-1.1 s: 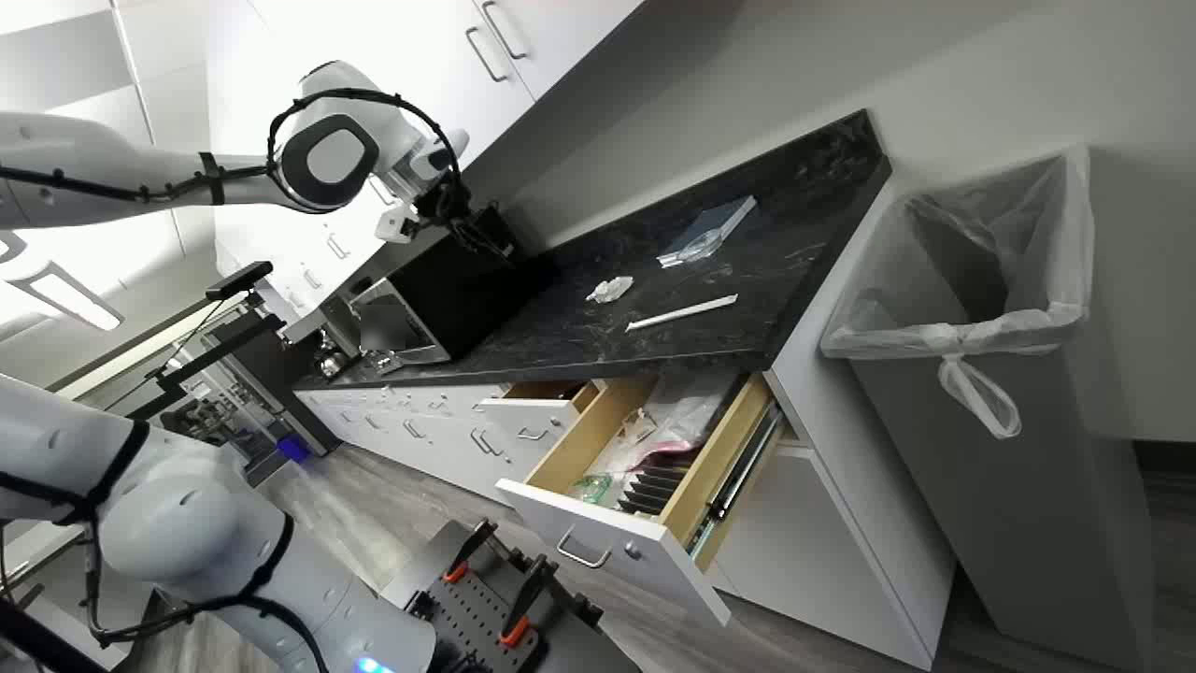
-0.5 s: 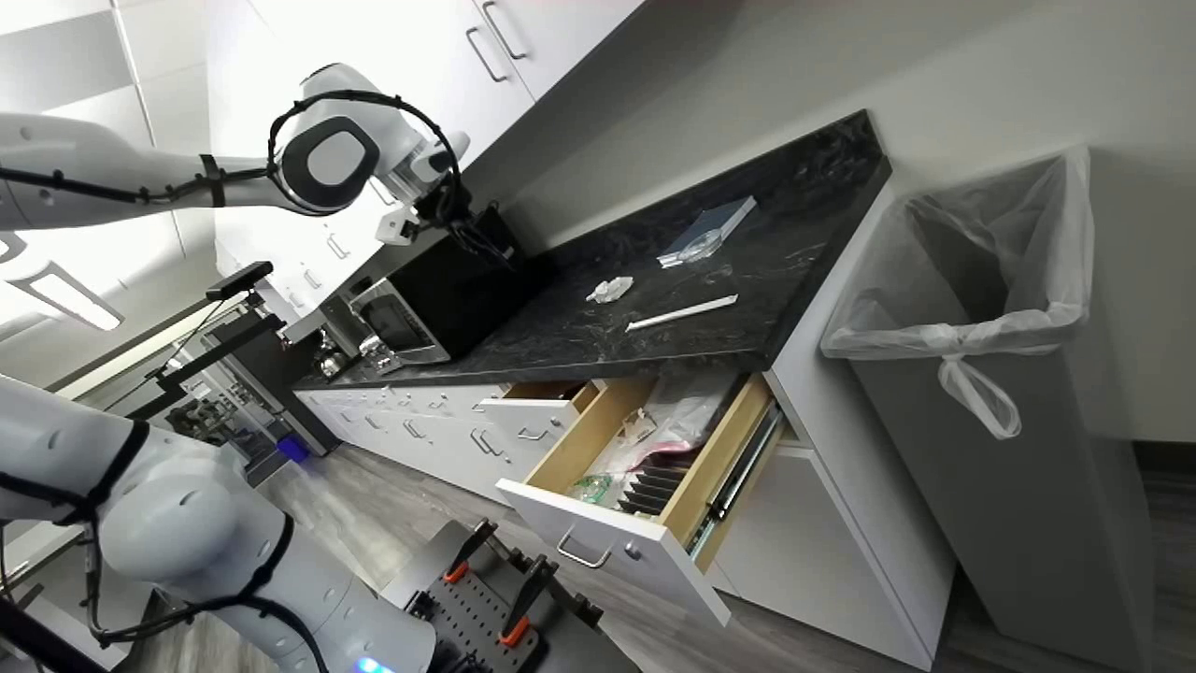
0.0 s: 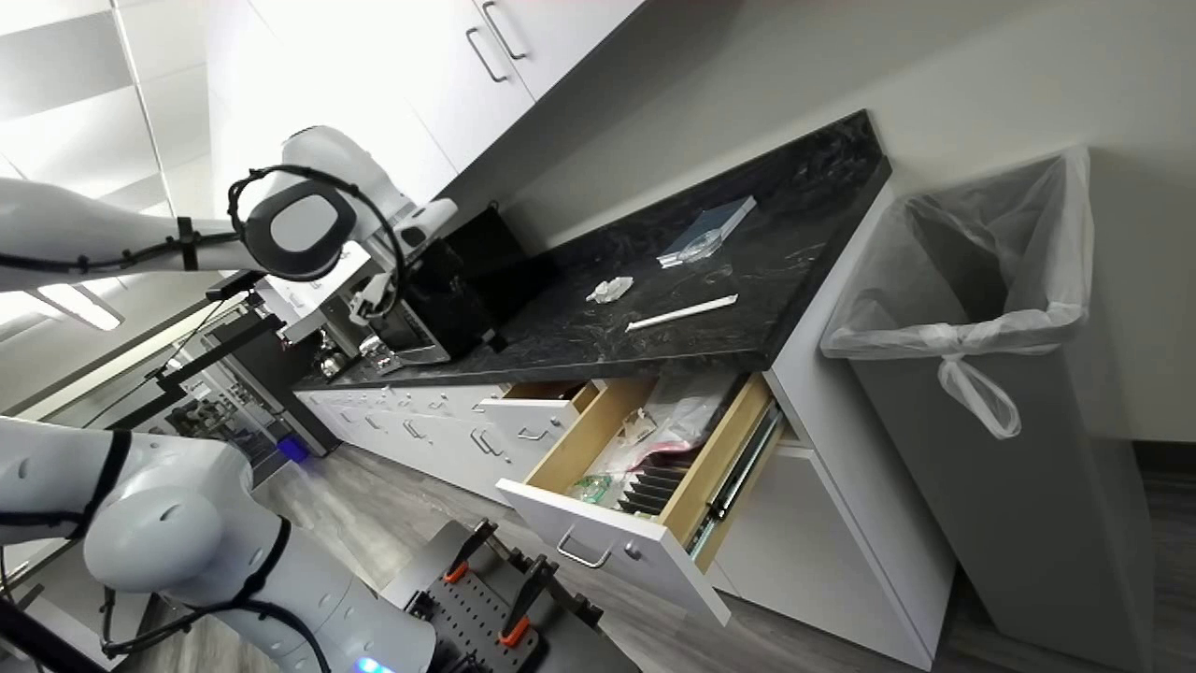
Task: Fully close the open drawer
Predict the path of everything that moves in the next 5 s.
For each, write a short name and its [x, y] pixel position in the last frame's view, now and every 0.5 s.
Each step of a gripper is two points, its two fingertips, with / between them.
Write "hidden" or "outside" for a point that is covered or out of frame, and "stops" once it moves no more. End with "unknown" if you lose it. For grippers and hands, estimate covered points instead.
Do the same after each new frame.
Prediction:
wooden drawer with white front: [641, 479] [641, 479] [641, 479] [641, 479] [641, 479] [641, 479] [641, 479] [641, 479] [646, 472] [656, 460] [668, 447]
gripper: [505, 346]/[498, 331] [491, 368]/[495, 343] [499, 400]/[514, 363] [508, 468]/[538, 425] [539, 486]/[561, 460] [554, 481]/[561, 474] [554, 498]/[555, 498] [552, 550]/[552, 549] [603, 552]/[603, 552] [620, 519]/[620, 519] [629, 487]/[629, 487]

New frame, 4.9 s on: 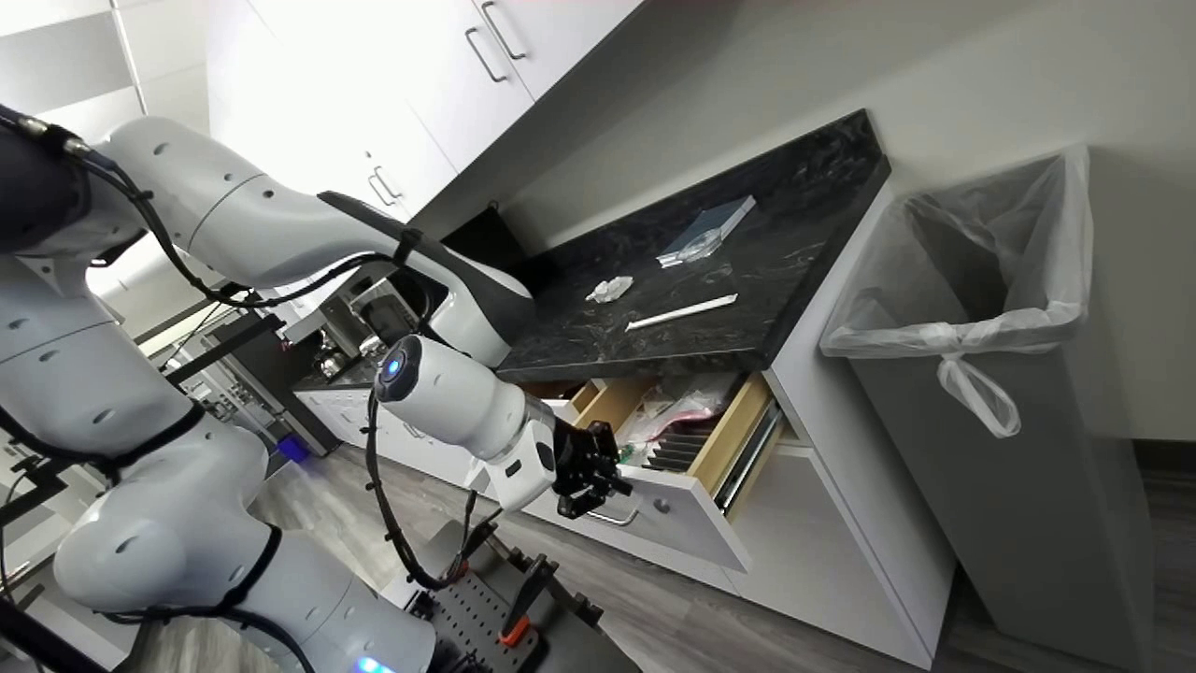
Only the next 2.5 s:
wooden drawer with white front: [663, 452] [679, 433] [696, 412] stops
gripper: [624, 495]/[625, 495] [655, 472]/[655, 472] [693, 441]/[693, 441] [664, 456]/[664, 455] [593, 495]/[593, 494] [602, 505]/[602, 505]

